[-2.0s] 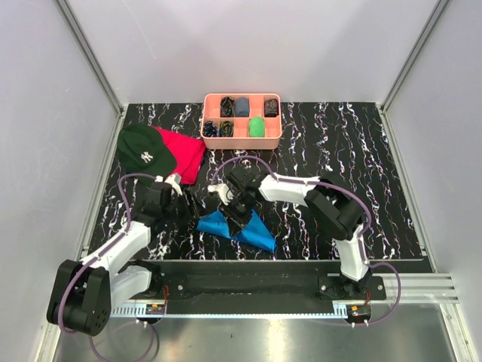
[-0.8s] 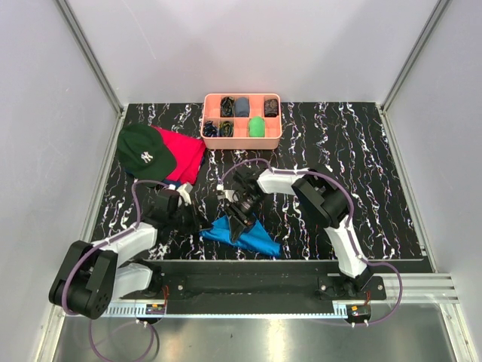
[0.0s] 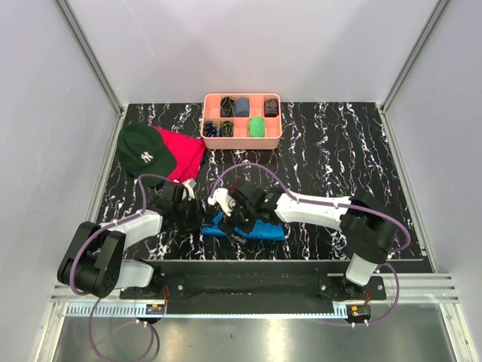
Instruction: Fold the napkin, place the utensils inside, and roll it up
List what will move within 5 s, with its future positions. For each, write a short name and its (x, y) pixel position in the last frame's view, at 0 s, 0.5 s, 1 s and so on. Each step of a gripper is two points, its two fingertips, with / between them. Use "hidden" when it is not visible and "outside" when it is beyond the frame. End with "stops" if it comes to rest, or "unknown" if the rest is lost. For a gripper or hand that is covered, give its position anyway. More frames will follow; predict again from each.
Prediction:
blue napkin: (244, 228) (243, 230) (243, 231) (243, 234) (243, 239) (244, 238) (245, 233) (246, 235) (245, 236) (244, 238) (240, 242)
left gripper: (211, 223)/(206, 226) (209, 217)/(203, 223) (208, 211)/(201, 220) (208, 210)/(199, 220) (211, 217)/(201, 227) (213, 223)/(207, 228) (214, 221)/(208, 225) (213, 219)/(208, 223) (211, 216)/(205, 222) (208, 206)/(197, 215) (207, 217)/(196, 225)
right gripper: (224, 229)/(244, 242) (229, 230)/(245, 236) (234, 232)/(246, 229) (237, 234)/(248, 226) (238, 240)/(251, 228) (237, 238)/(251, 229) (237, 231)/(249, 229) (226, 234)/(246, 245) (230, 234)/(247, 240) (237, 239)/(249, 232) (234, 242)/(249, 231)

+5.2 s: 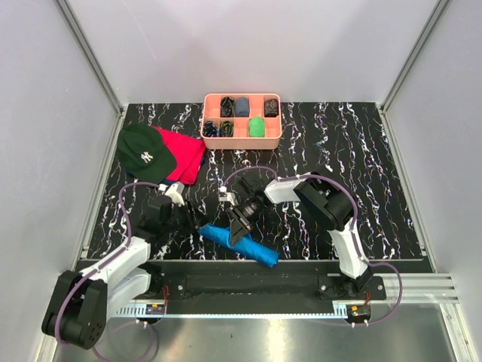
left gripper: (206, 222)/(195, 230) (208, 223)/(201, 229) (209, 222)/(204, 226) (209, 221)/(204, 224) (208, 216)/(200, 223) (206, 216)/(195, 224) (206, 218)/(195, 227) (210, 221)/(198, 230) (211, 222)/(204, 228) (209, 221)/(204, 225) (209, 219)/(203, 223)
right gripper: (233, 244)/(249, 230) (230, 239)/(248, 227) (227, 238)/(246, 242) (227, 243)/(244, 254) (229, 240)/(245, 249) (234, 241)/(249, 240) (236, 243)/(252, 234) (235, 241)/(253, 229) (232, 231)/(251, 220) (226, 238)/(244, 240) (224, 243)/(240, 253)

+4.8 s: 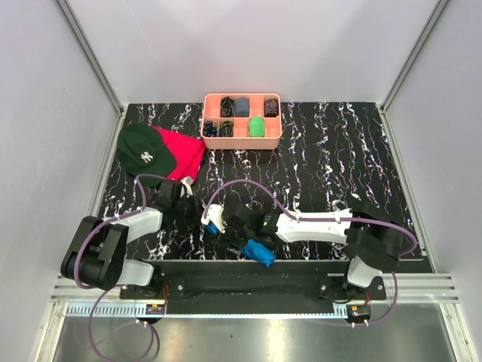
left gripper: (209, 219)/(203, 224) (208, 216)/(201, 222) (208, 209)/(197, 218) (207, 214)/(196, 222) (210, 215)/(201, 222) (212, 217)/(206, 222) (210, 217)/(204, 222) (207, 217)/(202, 221) (208, 212)/(201, 219) (209, 210)/(198, 218) (210, 214)/(199, 220)
right gripper: (224, 243)/(240, 253) (225, 242)/(240, 249) (228, 236)/(240, 239) (232, 239)/(247, 231) (232, 237)/(249, 228) (233, 235)/(251, 224) (228, 241)/(246, 238) (224, 246)/(241, 253) (227, 238)/(240, 244) (230, 240)/(243, 236) (230, 242)/(246, 230)

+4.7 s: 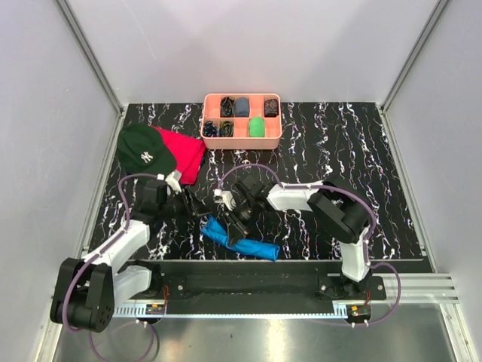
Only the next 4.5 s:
blue napkin: (238, 241) (239, 239) (240, 237) (240, 237) (241, 237) (243, 232) (252, 219) (265, 205) (258, 203) (253, 204)
left gripper: (209, 210)/(197, 218) (210, 216)/(201, 222) (211, 221)/(204, 225) (208, 220)/(202, 224) (208, 217)/(202, 222) (207, 204)/(199, 213) (200, 188)/(191, 201) (187, 183)/(175, 195) (182, 183)/(167, 193) (173, 182)/(163, 200)
right gripper: (230, 244)/(246, 234) (229, 240)/(246, 228) (226, 234)/(244, 226) (215, 228)/(234, 241) (216, 231)/(234, 245) (219, 224)/(234, 237) (235, 212)/(247, 218) (255, 194)/(267, 193) (258, 182)/(267, 182) (287, 181)/(295, 181)

